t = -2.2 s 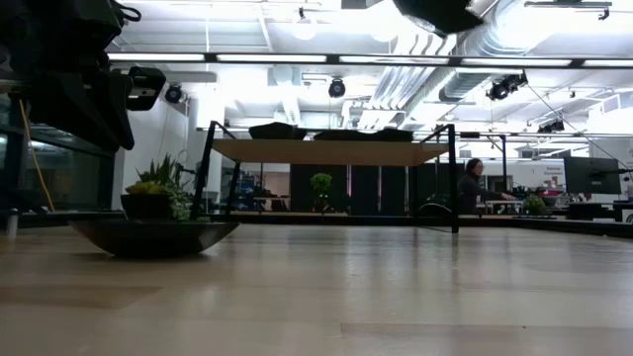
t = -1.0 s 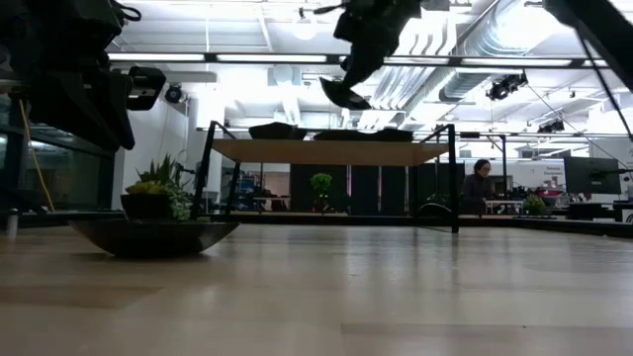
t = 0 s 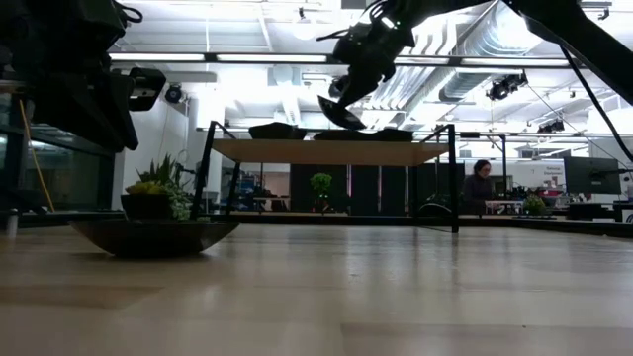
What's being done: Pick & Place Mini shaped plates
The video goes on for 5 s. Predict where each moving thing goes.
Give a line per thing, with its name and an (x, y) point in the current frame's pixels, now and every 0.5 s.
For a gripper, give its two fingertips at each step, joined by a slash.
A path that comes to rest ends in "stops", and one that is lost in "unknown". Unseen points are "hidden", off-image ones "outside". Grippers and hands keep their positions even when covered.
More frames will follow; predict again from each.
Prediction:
small dark plate: (341, 114) (340, 123) (341, 131) (342, 134) (342, 134) (342, 134) hidden hidden hidden hidden hidden
robot's left gripper: (135, 146)/(124, 148) (134, 146)/(123, 148) (134, 146)/(123, 148) (131, 147)/(120, 149) (136, 154)/(127, 153) (140, 167)/(132, 167) (147, 166)/(139, 167) (135, 194)/(128, 194) (133, 218)/(124, 219) (129, 229)/(121, 230) (133, 227)/(124, 228)
robot's right gripper: (336, 108)/(336, 108) (337, 118)/(337, 118) (340, 121)/(339, 122) (340, 87)/(337, 91) (339, 55)/(334, 59) (343, 117)/(342, 117) (295, 186)/(293, 185) (257, 178)/(231, 163) (245, 210)/(219, 195) (241, 222)/(220, 210) (238, 235)/(218, 222)

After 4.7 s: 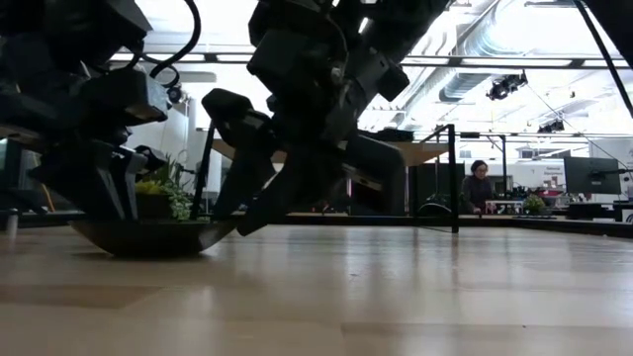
small dark plate: (154, 237) (160, 226) (179, 210) (216, 188) (275, 131) (319, 105) (332, 106) (338, 111) (342, 116) (342, 119) (342, 123)
robot's left gripper: (131, 228)/(123, 229) (133, 227)/(124, 228) (133, 227)/(125, 228) (141, 225)/(133, 226) (147, 198)/(140, 200) (155, 149)/(149, 152) (141, 104)/(134, 106) (139, 75)/(133, 77) (140, 53)/(134, 55) (138, 60)/(131, 62) (138, 64)/(131, 66)
robot's right gripper: (240, 227)/(220, 214) (237, 235)/(218, 222) (228, 231)/(227, 230) (263, 201)/(263, 201) (316, 135)/(316, 134) (346, 96)/(346, 96) (359, 108)/(359, 108) (362, 111)/(362, 111) (365, 114)/(365, 114) stops

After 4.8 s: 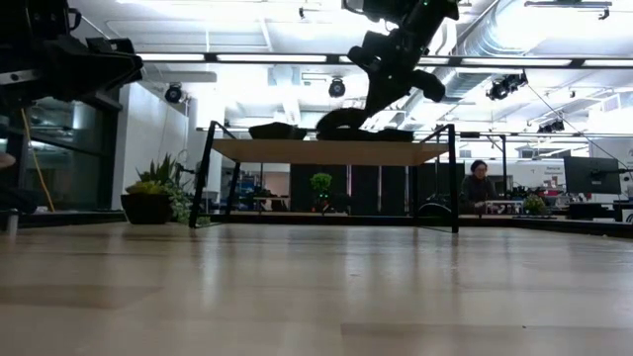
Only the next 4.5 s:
small dark plate: (341, 121) (344, 126) (346, 131) stops
robot's left gripper: (138, 64)/(131, 66) (138, 64)/(131, 66) (133, 66)/(125, 68) (135, 70)/(128, 73) (156, 91)/(151, 94) (174, 94)/(173, 96) (164, 96)/(161, 98) (153, 87)/(148, 89) (143, 89)/(137, 91) (151, 88)/(145, 89)
robot's right gripper: (366, 117)/(365, 116) (370, 120)/(367, 118) (369, 110)/(359, 103) (377, 87)/(373, 91) (350, 101)/(350, 101) (431, 92)/(431, 92) (453, 104)/(453, 104) (475, 139)/(475, 139) stops

